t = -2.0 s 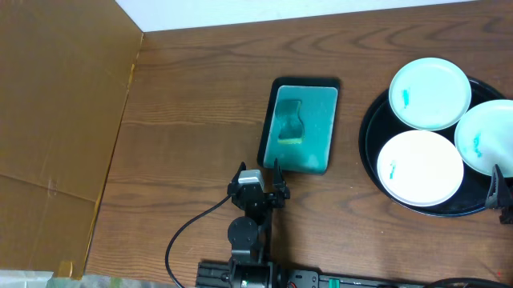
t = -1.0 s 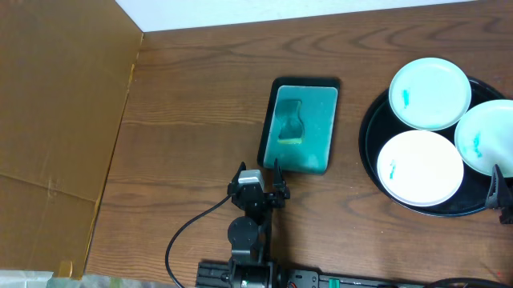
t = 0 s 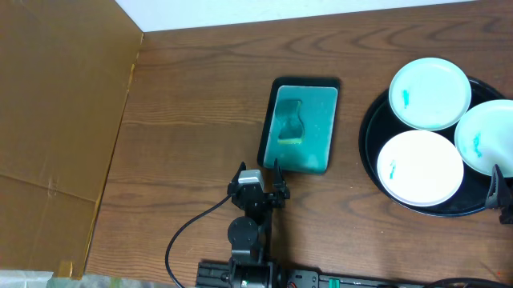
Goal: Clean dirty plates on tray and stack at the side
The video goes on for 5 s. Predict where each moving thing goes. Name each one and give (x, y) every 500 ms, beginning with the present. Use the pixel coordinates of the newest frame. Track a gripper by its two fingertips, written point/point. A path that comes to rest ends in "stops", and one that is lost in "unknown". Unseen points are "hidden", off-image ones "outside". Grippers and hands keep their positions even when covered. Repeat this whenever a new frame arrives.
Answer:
left gripper: (243, 162)/(277, 159) (243, 162)/(277, 159) (244, 161)/(278, 159) (247, 156)/(282, 156) (248, 144)/(287, 150) (256, 126)/(294, 128) (265, 109)/(301, 107) (273, 103)/(307, 101) (278, 111)/(308, 109) (280, 116)/(304, 115) (282, 117)/(301, 117)

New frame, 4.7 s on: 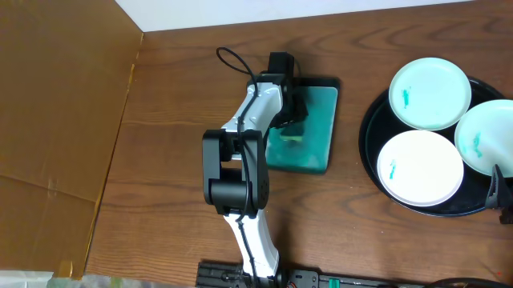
green and yellow sponge: (291, 120) (292, 120) (290, 115) (283, 101) (290, 117) (296, 108) (296, 105) (335, 128) (374, 150) (404, 163) (417, 162)
left gripper: (281, 118)/(302, 117) (283, 117)/(301, 116) (283, 112)/(298, 112) (276, 100)/(292, 98) (283, 116)/(299, 115) (288, 106)/(304, 106) (288, 104)/(305, 105) (328, 125)/(344, 127) (367, 145)/(383, 150) (397, 158)/(413, 165) (401, 151)/(420, 160)

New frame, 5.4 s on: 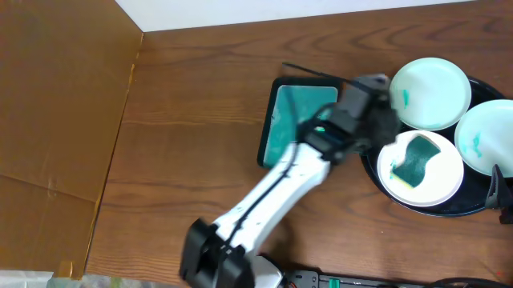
left gripper: (367, 122)/(395, 133) (336, 115)/(365, 123) (305, 107)/(334, 113) (274, 100)/(304, 102) (315, 112)/(346, 120) (336, 121)/(367, 130) (354, 128)/(383, 138) (378, 142)/(404, 153) (390, 152)/(414, 163) (398, 155)/(420, 167) (402, 156)/(421, 167)
right gripper: (496, 165)/(511, 166) outside outside outside (472, 154)/(479, 170) (459, 173)/(460, 186) (454, 172)/(456, 184) (453, 171)/(455, 182) (452, 173)/(454, 181) stops

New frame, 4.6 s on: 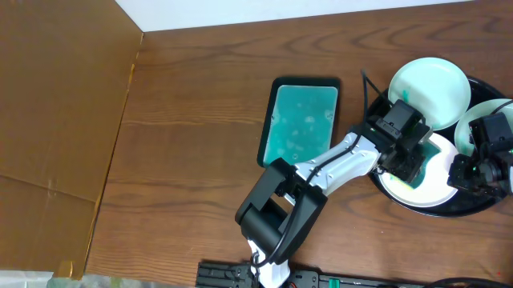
green and yellow sponge: (415, 163) (415, 162) (415, 160) (408, 156) (401, 158) (400, 164) (403, 147) (396, 133) (387, 121) (305, 95) (286, 100)
white plate: (420, 169) (420, 169) (421, 169) (420, 169) (420, 168) (419, 167) (418, 167) (418, 164) (418, 161) (430, 141) (428, 126)
left gripper: (400, 156)/(421, 168) (403, 156)/(421, 166) (406, 156)/(422, 165) (401, 152)/(416, 160) (394, 154)/(410, 161) (394, 160)/(410, 167) (395, 143)/(411, 151) (387, 130)/(403, 138) (378, 118)/(394, 126) (297, 94)/(313, 98) (279, 99)/(295, 101)
right gripper: (449, 175)/(451, 180) (449, 175)/(451, 180) (449, 175)/(451, 180) (449, 175)/(451, 180) (449, 175)/(451, 180) (448, 175)/(450, 180) (447, 175)/(449, 180) (448, 170)/(450, 175) (449, 163)/(451, 168) (449, 137)/(452, 142) (420, 134)/(424, 139)

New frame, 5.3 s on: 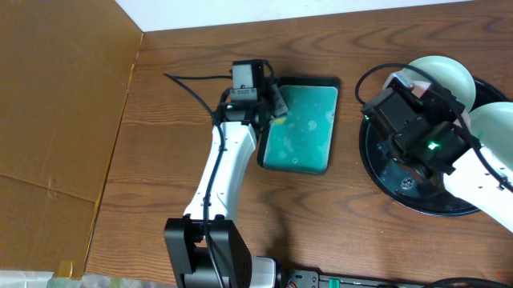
green and yellow sponge: (274, 102) (269, 105) (269, 105) (269, 105) (269, 105) (269, 105) (271, 103) (279, 101) (280, 101) (289, 101) (330, 102)
white plate: (426, 117) (434, 120) (420, 104) (467, 76) hidden hidden hidden hidden hidden hidden hidden
mint green plate: (434, 92) (434, 92) (434, 92) (434, 92) (434, 92) (434, 92) (434, 92) (434, 92) (431, 93) (425, 100) (412, 127)
left gripper: (268, 102)/(284, 102) (262, 104)/(278, 105) (262, 104)/(278, 105) (262, 104)/(278, 105) (262, 104)/(278, 105) (262, 104)/(278, 105) (264, 102)/(280, 103) (271, 100)/(287, 101) (272, 100)/(288, 101) (280, 100)/(296, 101) (320, 101)/(336, 105)
right gripper: (402, 133)/(406, 138) (405, 135)/(409, 140) (426, 120)/(430, 125) (510, 74)/(511, 80) outside outside outside (471, 72)/(474, 86) (464, 82)/(467, 91) (457, 95)/(460, 99) (446, 116)/(449, 121)

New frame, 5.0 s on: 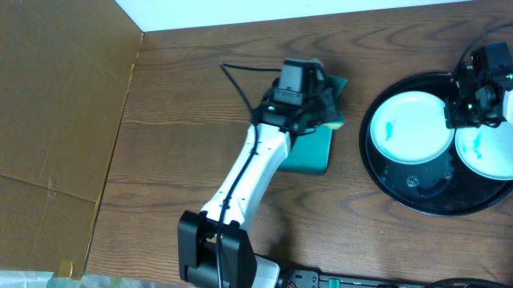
green and yellow sponge: (330, 102) (373, 106) (389, 112) (387, 119) (382, 118) (400, 126) (406, 138) (407, 139) (407, 140) (394, 130) (383, 114)
mint green plate: (497, 141) (498, 142) (497, 143) (496, 145) (495, 150) (495, 150) (495, 150) (495, 150) (495, 150) (495, 150) (492, 161)
left gripper: (320, 101)/(336, 105) (363, 105)/(379, 110) (380, 110)/(396, 116) (380, 116)/(395, 122) (374, 114)/(390, 120) (392, 122)/(408, 129) (396, 131)/(412, 138) (401, 135)/(417, 142) (402, 138)/(417, 146) (387, 128)/(402, 135) (375, 113)/(390, 119)
right gripper: (446, 116)/(449, 121) (446, 124)/(448, 129) (445, 127)/(447, 132) (444, 126)/(446, 131) stops

